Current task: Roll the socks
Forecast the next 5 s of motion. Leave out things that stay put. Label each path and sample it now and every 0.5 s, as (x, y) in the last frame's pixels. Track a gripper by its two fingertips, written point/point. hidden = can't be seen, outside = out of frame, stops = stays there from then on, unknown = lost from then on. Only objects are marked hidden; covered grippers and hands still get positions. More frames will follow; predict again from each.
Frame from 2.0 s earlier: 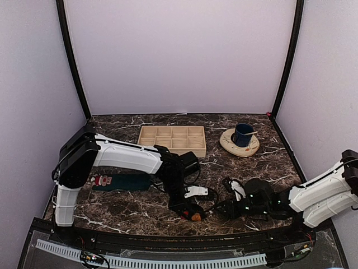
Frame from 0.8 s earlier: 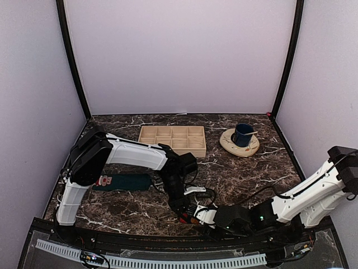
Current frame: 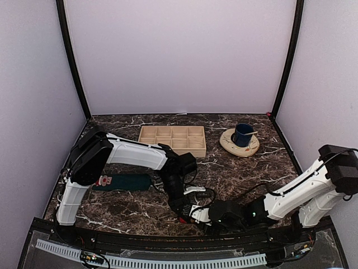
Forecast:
black, red and orange sock: (187, 216) (186, 216) (183, 215) (181, 214) (177, 212) (174, 211) (171, 210) (171, 210) hidden hidden hidden
left gripper: (184, 219)/(190, 214) (182, 219)/(188, 214) (178, 218)/(185, 213) (173, 214)/(180, 209) (166, 200)/(171, 197) (161, 194)/(166, 191) (161, 206)/(168, 200) (160, 210)/(169, 204) (162, 218)/(169, 210) (165, 219)/(171, 211) (168, 219)/(174, 211)
right gripper: (189, 224)/(192, 216) (188, 222)/(191, 215) (187, 221)/(190, 214) (184, 219)/(187, 212) (181, 217)/(184, 210) (177, 216)/(181, 209) (175, 216)/(177, 209) (175, 216)/(177, 208) (175, 216)/(178, 208) stops

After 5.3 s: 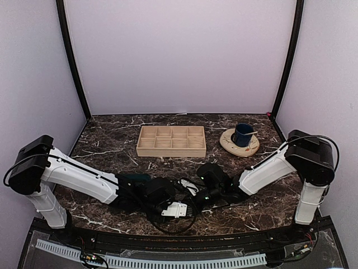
black, red and orange sock: hidden hidden hidden hidden (171, 195) (163, 152) (159, 126) (161, 132) (163, 137) (165, 138) (166, 139)
left gripper: (170, 219)/(176, 211) (173, 219)/(178, 210) (175, 219)/(181, 210) (171, 210)/(177, 202) (166, 202)/(174, 194) (159, 161)/(168, 153) (155, 135)/(164, 128) (157, 139)/(166, 133) (159, 144)/(167, 138) (161, 146)/(168, 140) (162, 146)/(169, 141)
right gripper: (178, 215)/(180, 208) (183, 214)/(184, 208) (187, 213)/(188, 206) (193, 214)/(192, 209) (198, 215)/(195, 211) (197, 213)/(195, 208) (194, 209)/(191, 204) (192, 207)/(189, 202) (193, 206)/(189, 202) stops

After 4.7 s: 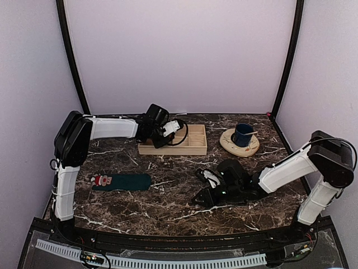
left gripper: (162, 146)/(169, 140) (164, 146)/(170, 141) (165, 147)/(171, 143) (164, 147)/(171, 144) (163, 147)/(170, 145) (163, 148)/(170, 145) (163, 148)/(169, 146) (162, 147)/(169, 145) (162, 138)/(168, 136) (145, 136)/(152, 130) (121, 159)/(130, 148)
right gripper: (195, 205)/(192, 201) (195, 205)/(192, 201) (195, 205)/(192, 201) (194, 205)/(191, 201) (194, 205)/(191, 201) (194, 205)/(191, 201) (195, 205)/(191, 201) (194, 204)/(191, 200) (191, 202)/(188, 197) (180, 193)/(176, 188) (151, 184)/(148, 178)

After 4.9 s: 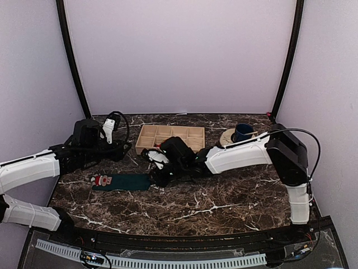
green Christmas sock: (121, 182) (121, 182) (135, 182) (150, 183) (159, 185) (164, 191) (167, 191) stops
left gripper: (123, 156)/(131, 146) (111, 176)/(118, 165) (111, 184)/(116, 174) (123, 188)/(127, 178) (137, 182)/(141, 173) (148, 179)/(152, 170) (157, 177)/(162, 168) (160, 175)/(165, 167) (154, 167)/(161, 160) (142, 177)/(150, 171) (137, 184)/(145, 177)
right gripper: (152, 184)/(149, 177) (146, 186)/(143, 181) (158, 187)/(155, 182) (173, 191)/(171, 186) (175, 202)/(173, 197) (172, 215)/(170, 210) (168, 217)/(166, 213) (167, 216)/(165, 212) (177, 215)/(175, 210) (179, 220)/(176, 214) (175, 223)/(173, 217)

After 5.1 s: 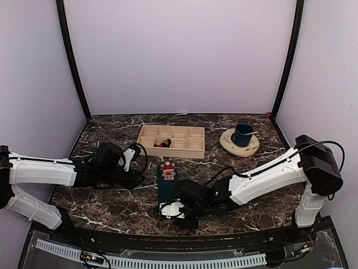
left gripper: (137, 184)/(145, 178) (137, 186)/(145, 179) (137, 186)/(145, 179) (137, 189)/(145, 182) (138, 193)/(147, 185) (141, 199)/(151, 191) (152, 212)/(160, 205) (158, 216)/(166, 207) (158, 215)/(165, 207) stops
right gripper: (173, 223)/(172, 217) (173, 222)/(171, 217) (172, 220)/(170, 215) (171, 217)/(169, 212) (172, 214)/(170, 211) (173, 211)/(170, 208) (173, 207)/(169, 204) stops

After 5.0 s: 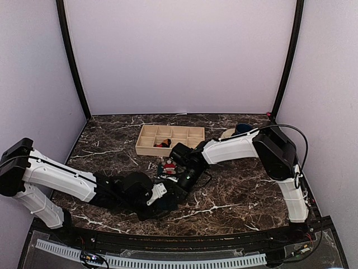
right gripper: (173, 206)/(169, 203) (173, 206)/(170, 203) (174, 205)/(171, 203) (176, 204)/(173, 201) (179, 201)/(175, 197) (181, 197)/(177, 192) (191, 199)/(185, 196) (177, 222)/(174, 218) (172, 220)/(170, 214) (168, 218)/(167, 212) (166, 217)/(166, 211)

